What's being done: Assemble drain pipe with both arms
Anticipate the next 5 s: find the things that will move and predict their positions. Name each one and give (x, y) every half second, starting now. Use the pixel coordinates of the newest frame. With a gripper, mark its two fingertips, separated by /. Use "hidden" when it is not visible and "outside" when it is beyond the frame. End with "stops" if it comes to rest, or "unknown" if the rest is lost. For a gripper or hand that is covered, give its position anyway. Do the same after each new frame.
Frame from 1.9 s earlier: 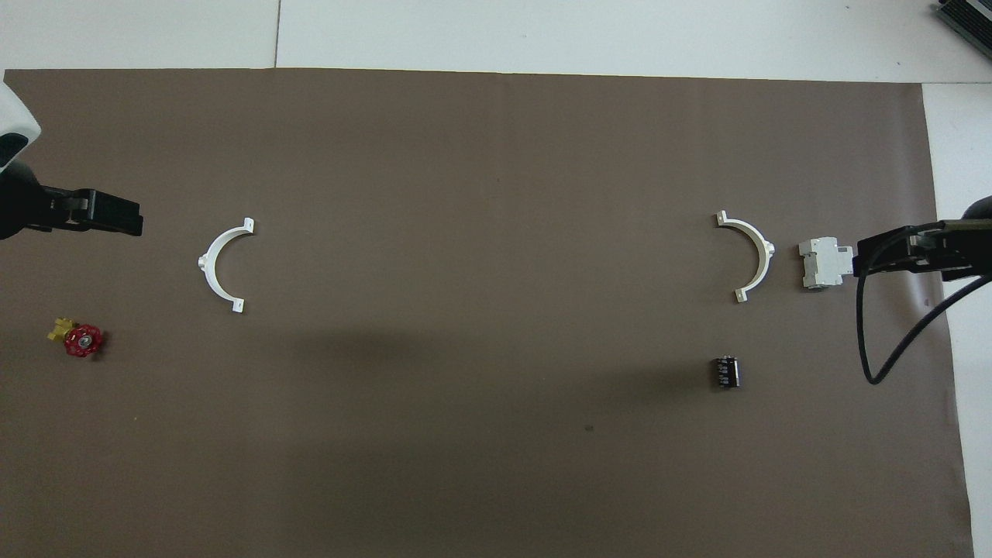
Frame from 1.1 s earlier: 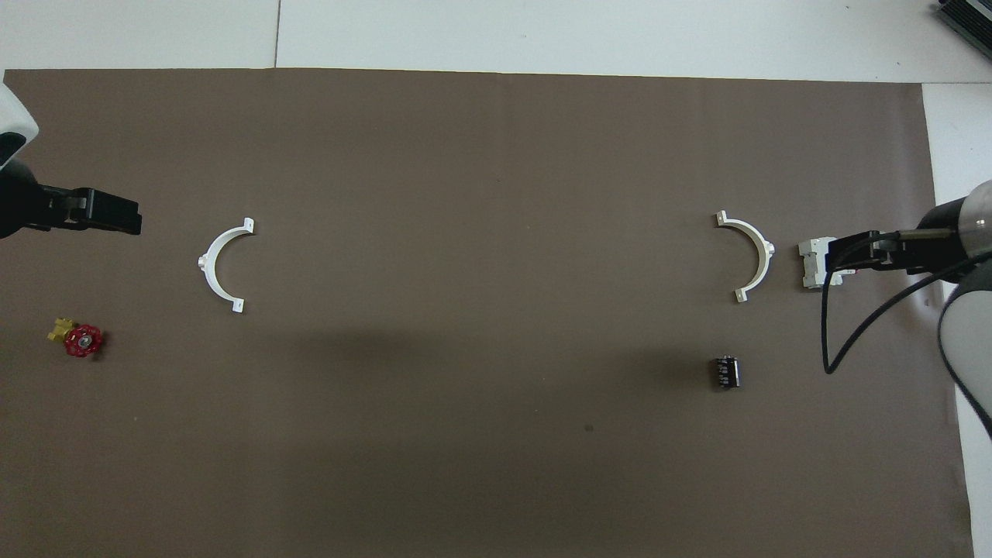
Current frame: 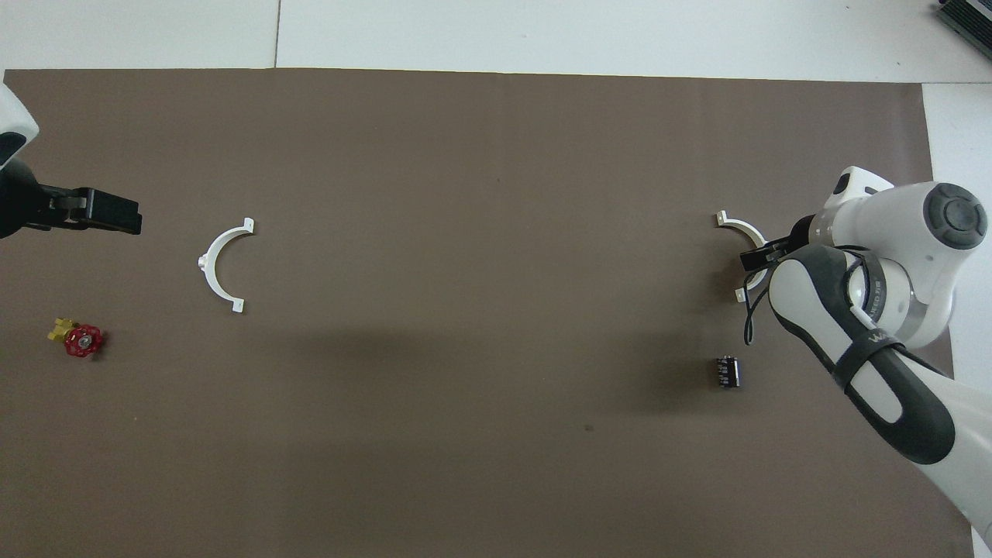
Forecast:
white half-ring pipe clamp: (746, 256) (746, 256) (737, 263) (651, 250) (559, 268) (517, 280) (510, 284) stops
robot's left gripper: (125, 221)/(38, 218) (124, 220)/(37, 218) (124, 221)/(37, 218) (124, 221)/(37, 218) (124, 221)/(37, 218) (124, 221)/(37, 218) (124, 221)/(37, 218) (124, 221)/(38, 218) (133, 215)/(49, 213) (183, 228)/(116, 233) (217, 251)/(164, 268)
robot's right gripper: (794, 235)/(747, 254) (785, 242)/(750, 257) (769, 241)/(759, 245) (679, 239)/(668, 239) (575, 275)/(563, 274) (536, 283)/(525, 281) (532, 286)/(521, 285) (533, 289)/(507, 287) (643, 232)/(585, 221) (828, 245)/(758, 235) (915, 296)/(844, 289)

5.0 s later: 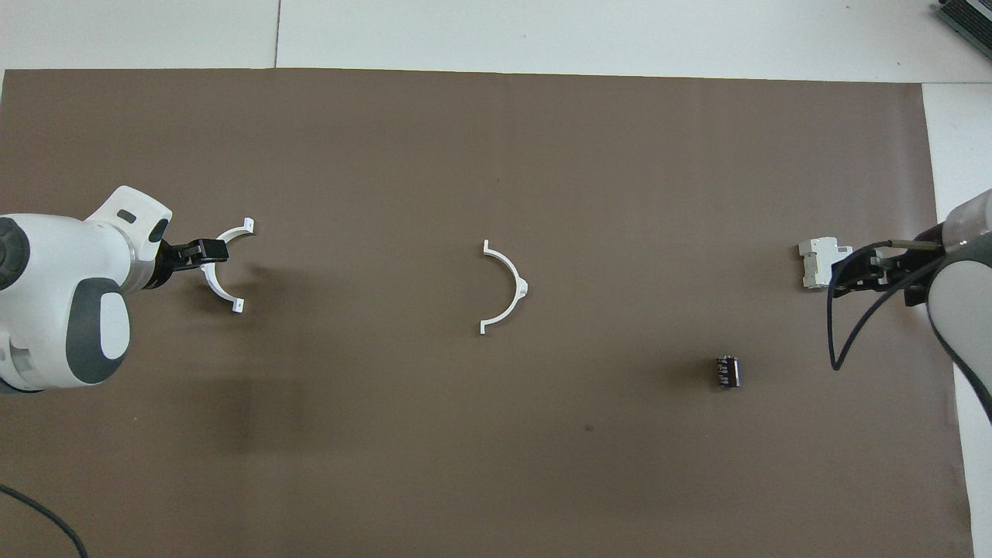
white half-ring pipe clamp: (226, 265) (226, 265) (226, 265) (271, 244) (351, 242) (435, 270) (445, 276) (453, 282) (462, 288) stops
robot's left gripper: (213, 250)/(159, 266) (229, 251)/(179, 272) (227, 257)/(188, 273) (213, 261)/(209, 263) (347, 255)/(344, 258) (431, 286)/(427, 288) (436, 289)/(432, 291) (441, 290)/(437, 292) (453, 298)/(450, 300) stops
robot's right gripper: (907, 294)/(836, 287) (978, 288)/(900, 285) outside/(913, 271) outside/(908, 272) outside/(906, 271) (981, 275)/(895, 277) stops

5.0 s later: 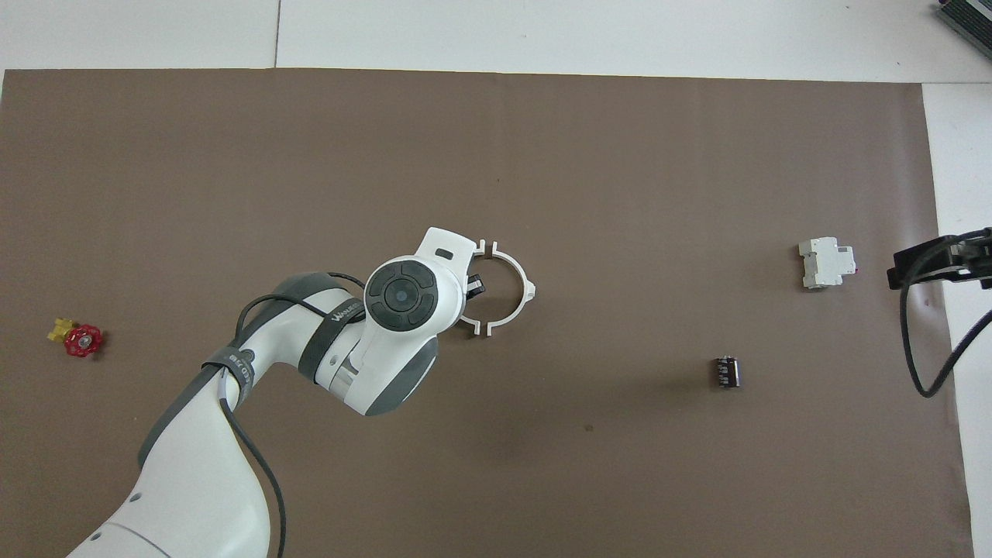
robot's left gripper: (449, 294)/(445, 296) (451, 292)/(447, 294) (452, 289)/(449, 291) (447, 292)/(444, 294) (453, 298)/(449, 300) (453, 298)/(449, 300) (455, 295)/(451, 297) (455, 295)/(451, 297) (456, 295)/(453, 297) (458, 294)/(450, 297) (474, 283)/(426, 302)

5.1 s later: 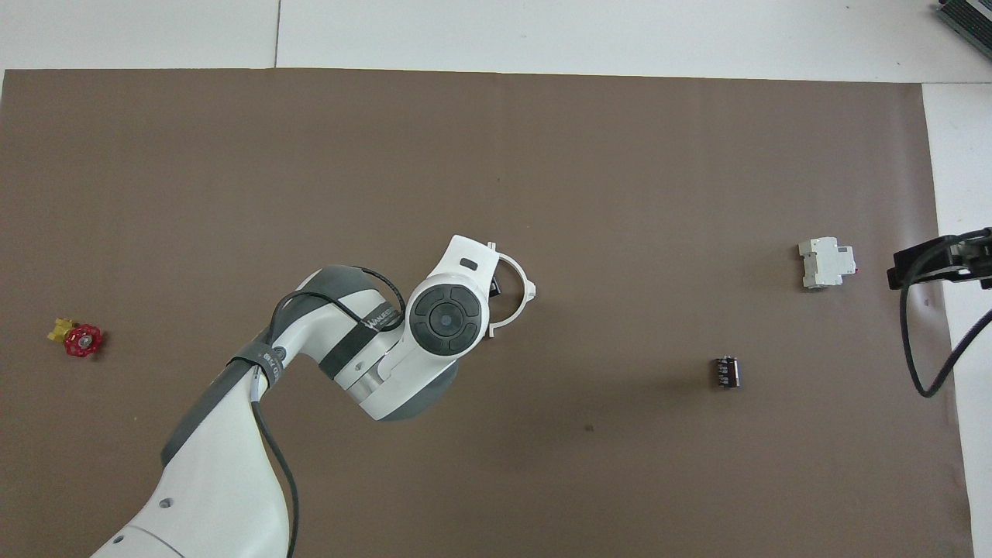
robot's left gripper: (475, 283)/(425, 303) (467, 281)/(417, 302) (369, 257)/(307, 276) (124, 266)/(39, 272) (54, 251)/outside (138, 235)/(49, 224) (166, 234)/(77, 218) (136, 228)/(44, 215) (103, 225)/(9, 216) stops

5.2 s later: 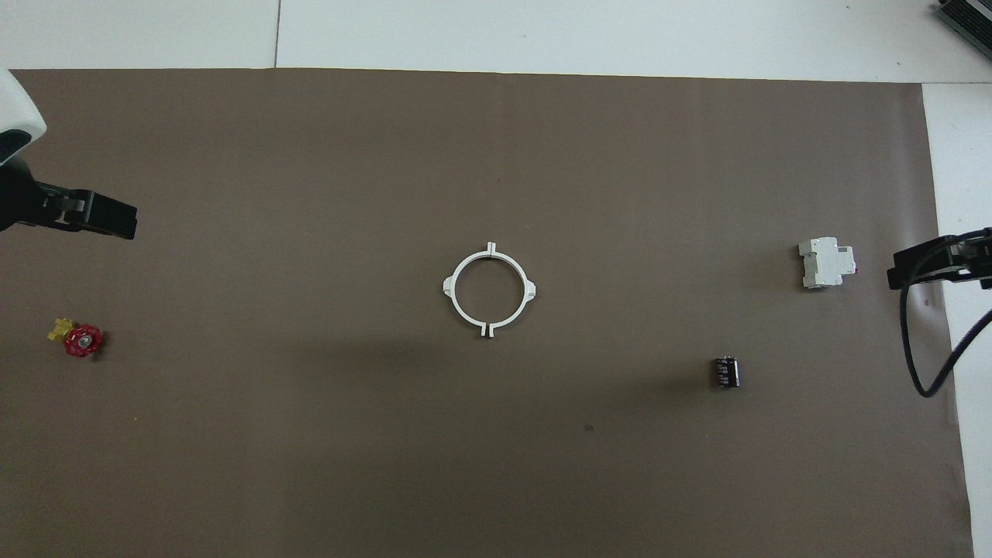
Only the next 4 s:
robot's left gripper: (118, 225)/(23, 214) (135, 240)/(44, 228) (150, 244)/(64, 235) (148, 235)/(62, 226) (123, 218)/(36, 214) (104, 216)/(16, 215) (107, 215)/(19, 214) (117, 215)/(29, 213) (131, 215)/(44, 213)

